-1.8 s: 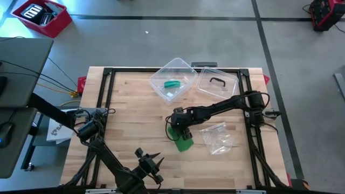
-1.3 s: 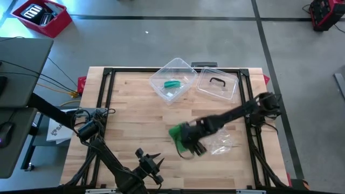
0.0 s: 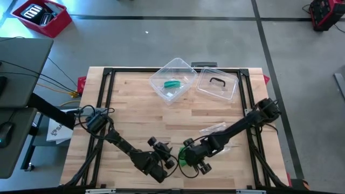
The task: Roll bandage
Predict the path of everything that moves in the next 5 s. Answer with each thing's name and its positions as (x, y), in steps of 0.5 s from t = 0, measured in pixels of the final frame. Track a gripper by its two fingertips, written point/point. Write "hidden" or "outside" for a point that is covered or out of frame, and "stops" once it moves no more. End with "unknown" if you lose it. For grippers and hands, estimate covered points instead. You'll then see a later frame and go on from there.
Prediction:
green bandage: (186, 156) (190, 158) (194, 160) (196, 157) (198, 152) (198, 145) (199, 140) (199, 136) (200, 135) (201, 134) (201, 140)
robot's left gripper: (169, 143)/(172, 146) (177, 146)/(179, 151) (187, 151)/(188, 155) (185, 155)/(185, 156) (190, 152)/(190, 153) (190, 151)/(190, 152) (190, 151)/(190, 152) (190, 152)/(190, 153) (188, 149)/(188, 150) (192, 139)/(193, 143) (193, 140)/(195, 144)
robot's right gripper: (190, 161)/(190, 161) (194, 164)/(194, 164) (197, 168)/(197, 168) (200, 161)/(200, 161) (203, 152)/(203, 152) (202, 136)/(202, 136) (201, 126)/(201, 126) (203, 127)/(202, 122) (204, 140)/(203, 133) (202, 144)/(201, 137) (200, 149)/(199, 142)

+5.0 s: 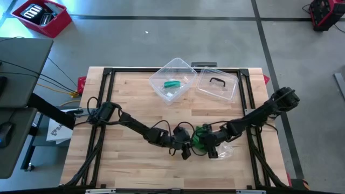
green bandage: (201, 140) (200, 138) (199, 136) (200, 137) (200, 137) (199, 137) (198, 137) (198, 137) (200, 143) (203, 151) (205, 154)
robot's left gripper: (193, 140)/(195, 144) (193, 146)/(193, 146) (186, 144)/(186, 144) (190, 141)/(192, 145) (189, 140)/(193, 146) (189, 139)/(192, 145) (188, 138)/(192, 144) (186, 146)/(188, 151) (181, 146)/(183, 151) (190, 163)/(190, 170) (197, 164)/(198, 169)
robot's right gripper: (200, 149)/(199, 142) (200, 146)/(199, 139) (200, 143)/(199, 136) (204, 143)/(203, 136) (217, 147)/(216, 140) (209, 144)/(209, 137) (201, 144)/(202, 137) (199, 143)/(199, 142) (205, 141)/(205, 141) (213, 153)/(213, 153) (211, 149)/(211, 149)

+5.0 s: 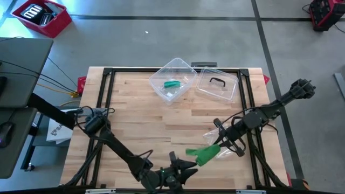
green bandage: (205, 154) (205, 151) (203, 145) (202, 145) (198, 142) (188, 140) (192, 150) (189, 137) (179, 137) (179, 140) (182, 143)
robot's left gripper: (197, 164)/(198, 169) (198, 155)/(200, 162) (197, 146)/(201, 153) (197, 146)/(198, 146) (193, 148)/(193, 148) (179, 138)/(179, 138) (185, 149)/(185, 150) (185, 138)/(185, 138) (174, 136)/(174, 136) (182, 150)/(182, 150) (179, 143)/(179, 143)
robot's right gripper: (211, 149)/(211, 149) (209, 146)/(209, 145) (207, 141)/(207, 141) (208, 144)/(208, 144) (207, 140)/(205, 132) (213, 149)/(210, 142) (202, 164)/(199, 157) (201, 169)/(197, 162) (195, 155)/(192, 149) (206, 167)/(202, 161) (191, 155)/(188, 149)

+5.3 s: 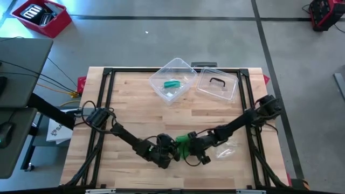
green bandage: (183, 145) (184, 140) (184, 141) (186, 139) (188, 145) (189, 152) (189, 156) (187, 159) (185, 158) (178, 148) (176, 146)
robot's left gripper: (179, 142)/(180, 142) (174, 134)/(174, 134) (172, 133)/(172, 133) (179, 140)/(179, 140) (183, 148)/(183, 148) (183, 154)/(183, 155) (179, 160)/(179, 160) (178, 161)/(178, 161) (178, 161)/(179, 161) (170, 151)/(170, 152) (170, 149)/(170, 149)
robot's right gripper: (191, 155)/(190, 152) (197, 166)/(197, 166) (196, 169)/(196, 169) (188, 145)/(188, 145) (189, 132)/(189, 132) (189, 138)/(189, 136) (192, 145)/(190, 139) (188, 138)/(187, 132) (187, 133)/(185, 127) (191, 151)/(188, 146) (179, 157)/(176, 153)

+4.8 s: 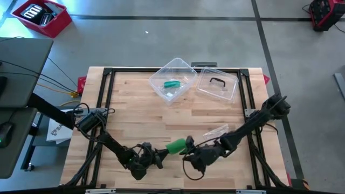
green bandage: (176, 146) (176, 145) (177, 145) (177, 153) (184, 167) (176, 167) (176, 169) (176, 168) (176, 167) (175, 163) (181, 162)
robot's left gripper: (170, 149)/(170, 149) (171, 149)/(171, 149) (171, 149)/(171, 149) (171, 156)/(171, 156) (176, 169)/(176, 169) (167, 168)/(167, 168) (167, 168)/(167, 168) (168, 167)/(168, 167) (168, 167)/(168, 167) (165, 170)/(165, 170) (170, 170)/(170, 170)
robot's right gripper: (182, 159)/(180, 154) (176, 155)/(174, 151) (175, 150)/(174, 150) (176, 142)/(176, 142) (195, 150)/(193, 147) (194, 158)/(192, 155) (189, 159)/(185, 150) (184, 166)/(181, 158) (177, 157)/(177, 157) (176, 138)/(176, 138) (180, 134)/(180, 134)

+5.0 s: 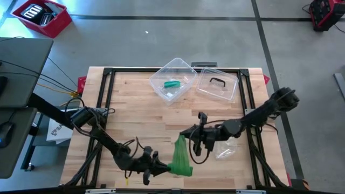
green bandage: (181, 162) (181, 161) (182, 161) (183, 161) (181, 155) (179, 149) (178, 144) (176, 144) stops
robot's left gripper: (170, 170)/(170, 170) (173, 163)/(173, 163) (178, 164)/(178, 165) (174, 172)/(174, 173) (171, 167)/(171, 168) (167, 149)/(167, 150) (170, 146)/(170, 147) (171, 151)/(171, 151) (170, 151)/(170, 151) (170, 151)/(170, 151) (169, 154)/(169, 154)
robot's right gripper: (180, 134)/(180, 134) (180, 150)/(180, 150) (173, 135)/(173, 135) (174, 128)/(174, 128) (180, 140)/(180, 140) (182, 154)/(182, 154) (176, 148)/(176, 148) (173, 141)/(173, 141) (173, 144)/(173, 144) (171, 147)/(171, 145) (173, 151)/(172, 146)

